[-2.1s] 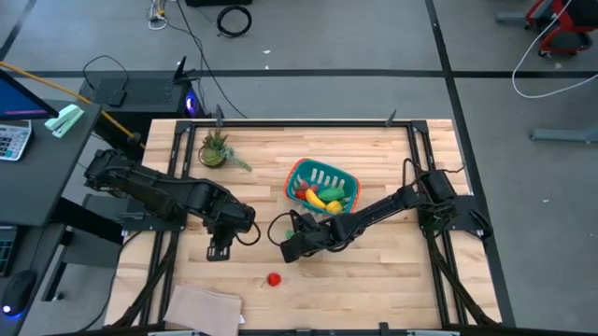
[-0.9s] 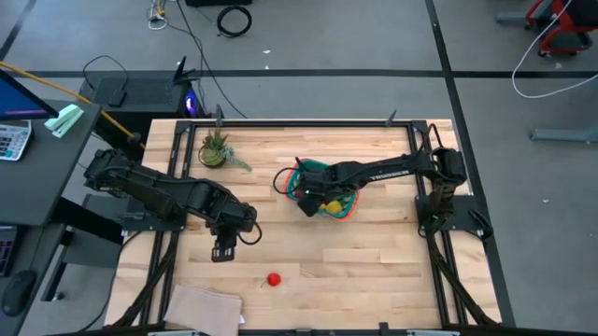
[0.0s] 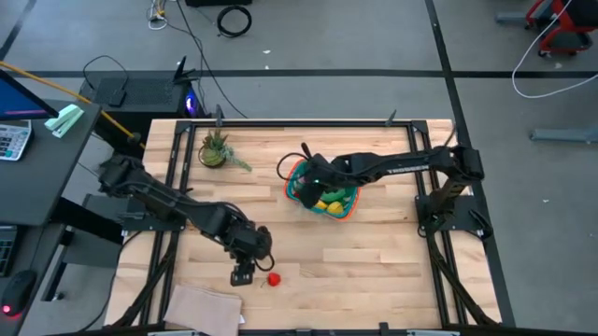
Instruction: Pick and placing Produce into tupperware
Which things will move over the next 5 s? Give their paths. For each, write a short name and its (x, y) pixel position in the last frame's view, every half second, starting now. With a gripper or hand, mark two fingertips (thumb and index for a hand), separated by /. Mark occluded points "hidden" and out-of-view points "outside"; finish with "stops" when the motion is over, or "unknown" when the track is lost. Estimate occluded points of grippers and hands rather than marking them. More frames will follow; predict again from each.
red toy cherry: (274, 279) (274, 279) hidden hidden hidden hidden hidden hidden hidden hidden (318, 217)
robot's left gripper: (254, 256)/(254, 271) (269, 272)/(269, 287) (267, 272)/(271, 286) (269, 268)/(273, 282) (272, 262)/(276, 277) (276, 262)/(280, 277) (275, 262)/(280, 277) (275, 262)/(279, 275) (275, 263)/(278, 273) (283, 255)/(287, 265) (319, 216)/(323, 227)
robot's right gripper: (308, 186)/(315, 180) (309, 199)/(316, 192) (313, 222)/(319, 213) (313, 224)/(320, 214) (313, 223)/(320, 214) (313, 223)/(320, 213) (313, 222)/(320, 213) (313, 222)/(320, 212) (313, 222)/(320, 213) (317, 216)/(323, 206) (347, 173)/(354, 167)

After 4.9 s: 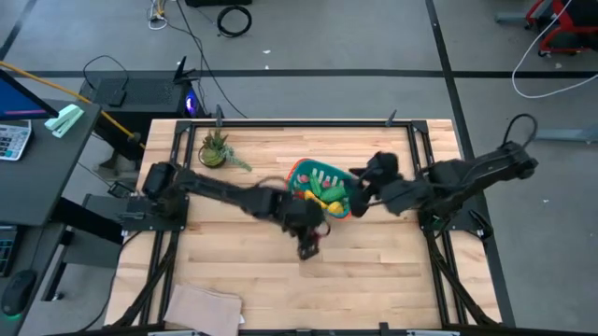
red toy cherry: (314, 234) (307, 186) hidden hidden (304, 186) stops
robot's left gripper: (314, 232)/(317, 243) (317, 166)/(323, 174) (316, 179)/(323, 187) (315, 180)/(323, 188) (279, 144)/(285, 153) (180, 132)/(184, 141) (167, 143)/(169, 151) (186, 154)/(187, 162) (169, 153)/(167, 160) (201, 160)/(200, 167) (225, 173)/(224, 180)
robot's right gripper: (342, 179)/(348, 172) (351, 171)/(359, 164) (345, 177)/(352, 170) (345, 185)/(352, 177) (385, 170)/(389, 162) (383, 166)/(387, 158) (372, 150)/(374, 140) (348, 165)/(348, 155) (385, 160)/(385, 151) (373, 168)/(374, 161) (365, 180)/(366, 174)

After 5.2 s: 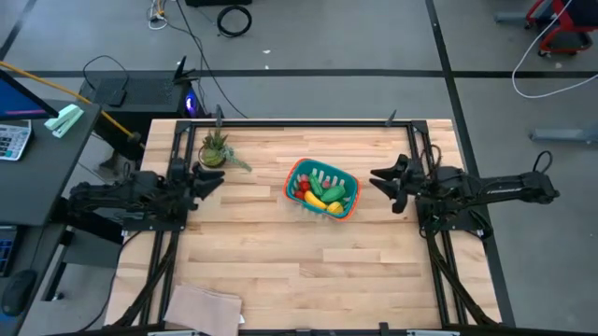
human hand: outside outside outside outside outside outside outside outside (10, 268)/(33, 273) (19, 278)/(37, 281) (21, 280)/(38, 283)
robot's left gripper: (225, 174)/(225, 179) (226, 175)/(226, 181) (226, 173)/(226, 179) (226, 173)/(226, 180) (228, 176)/(229, 183) (232, 181)/(233, 189) stops
robot's right gripper: (369, 179)/(370, 172) (386, 178)/(386, 170) (383, 179)/(382, 171) (376, 184)/(376, 178) stops

